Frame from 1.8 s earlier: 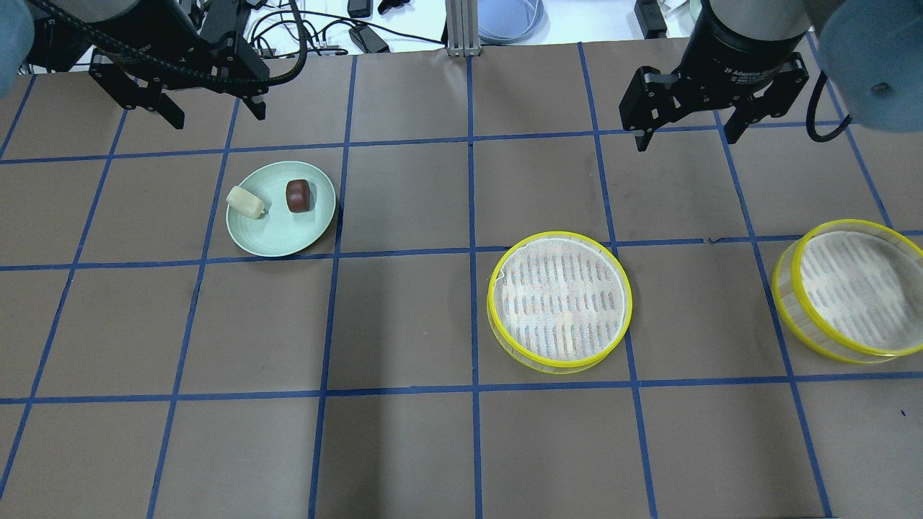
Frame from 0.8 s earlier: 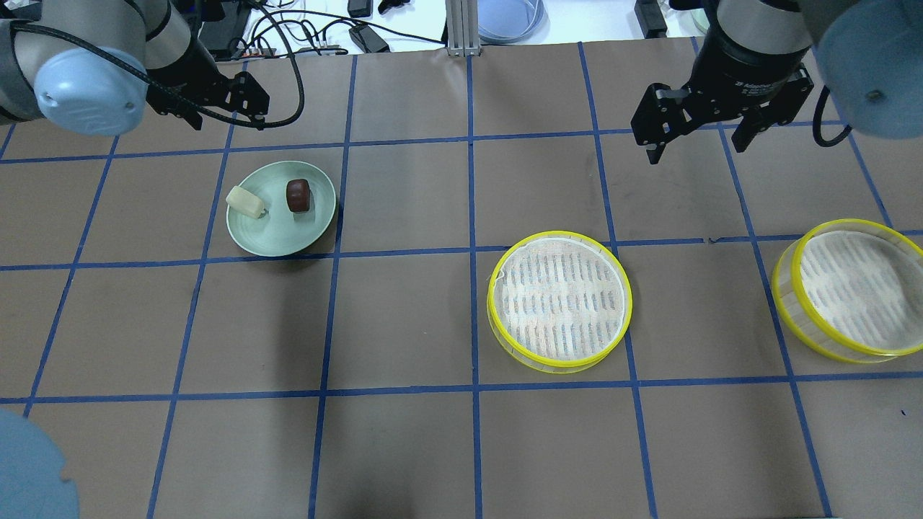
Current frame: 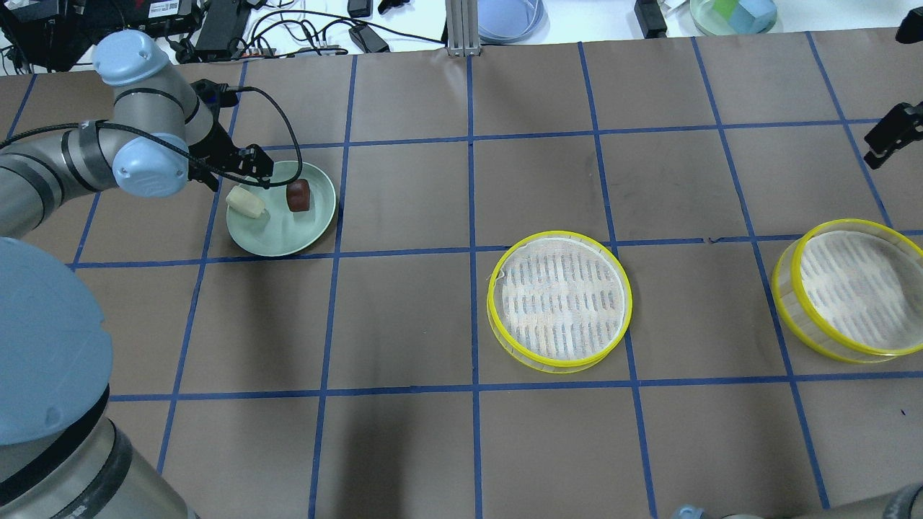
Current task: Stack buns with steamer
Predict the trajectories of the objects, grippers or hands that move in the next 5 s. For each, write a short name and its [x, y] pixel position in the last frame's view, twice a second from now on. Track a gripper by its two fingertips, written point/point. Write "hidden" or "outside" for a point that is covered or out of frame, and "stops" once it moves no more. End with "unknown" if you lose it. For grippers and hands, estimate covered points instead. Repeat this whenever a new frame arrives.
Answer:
white bun: [247, 203] [247, 203] [252, 207] [256, 192] [312, 183] [409, 217] [515, 262] [527, 271] [523, 274] [521, 277] hidden
yellow-rimmed steamer tray: [852, 291] [852, 291] [852, 291] [852, 291] [851, 285] [843, 271] [832, 255] [759, 251] [675, 249] [593, 255] [578, 269]
robot's left gripper: [219, 186]/[266, 183] [227, 201]/[268, 198] [242, 203]/[260, 202] [252, 189]/[258, 188] [301, 176]/[308, 175] [420, 207]/[427, 205] [519, 260]/[530, 257] [529, 271]/[560, 259] [488, 239]/[546, 221] [375, 171]/[438, 160] [283, 159]/[339, 146]
robot's right gripper: [870, 163]/outside [898, 203]/outside [896, 246]/outside [892, 255]/[912, 244] [901, 251]/[905, 249] [908, 243]/[911, 241] [898, 231]/[902, 229] [854, 221]/[859, 220] [765, 224]/[771, 224] [668, 242]/[674, 241] [639, 262]/[644, 261]

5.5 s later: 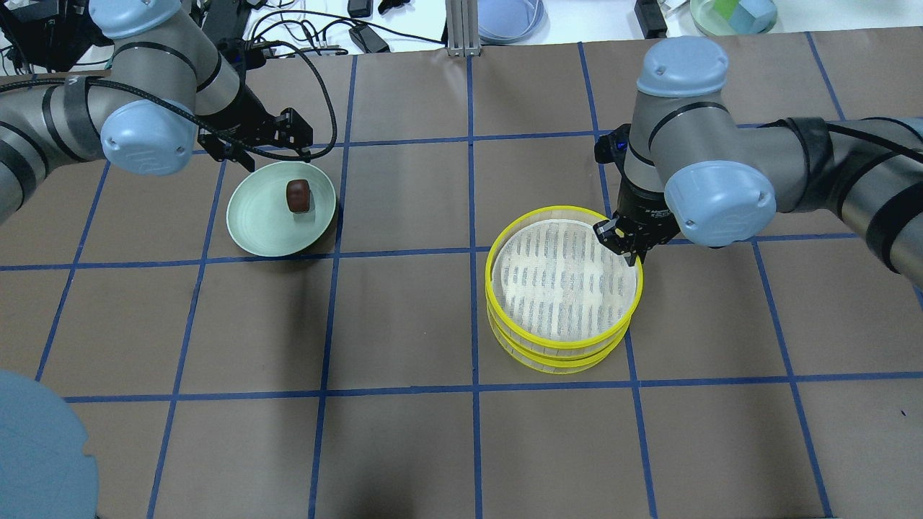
brown bun: [298, 195] [298, 195] [298, 195] [298, 195] [294, 195] [292, 178] [320, 163] [403, 184] [489, 224] [545, 252] [592, 250]
robot's left gripper: [258, 167]/[308, 158] [261, 172]/[309, 164] [273, 177]/[318, 168] [275, 199]/[318, 193] [284, 199]/[311, 195] [291, 181]/[296, 181] [316, 157]/[321, 157] [400, 174]/[406, 173] [490, 215]/[496, 213] [522, 253]/[545, 244] [506, 253]/[565, 232]
robot's right gripper: [630, 261]/[636, 260] [630, 263]/[635, 262] [631, 265]/[636, 264] [631, 267]/[636, 266] [630, 270]/[644, 266] [613, 256]/[661, 245] [618, 170]/[683, 161] [650, 107]/[736, 99] [648, 94]/[737, 88] [650, 98]/[741, 93] [652, 98]/[743, 95]

